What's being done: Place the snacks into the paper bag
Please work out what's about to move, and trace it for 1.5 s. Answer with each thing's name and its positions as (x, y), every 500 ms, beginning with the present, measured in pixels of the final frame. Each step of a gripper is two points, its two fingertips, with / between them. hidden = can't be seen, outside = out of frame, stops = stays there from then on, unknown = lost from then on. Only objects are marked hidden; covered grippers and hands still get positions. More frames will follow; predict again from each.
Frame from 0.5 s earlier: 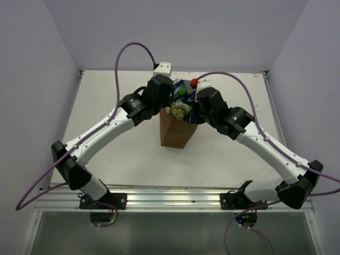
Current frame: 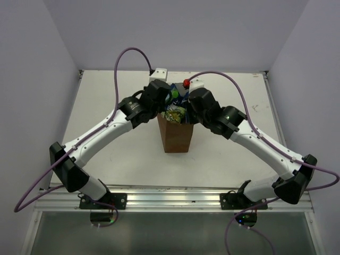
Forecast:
robot's left gripper: (159, 102)/(159, 102) (158, 105)/(158, 105) (143, 89)/(162, 89) (94, 104)/(115, 96)
robot's right gripper: (190, 112)/(190, 112) (188, 113)/(188, 113) (186, 107)/(202, 102) (238, 106)/(262, 110)

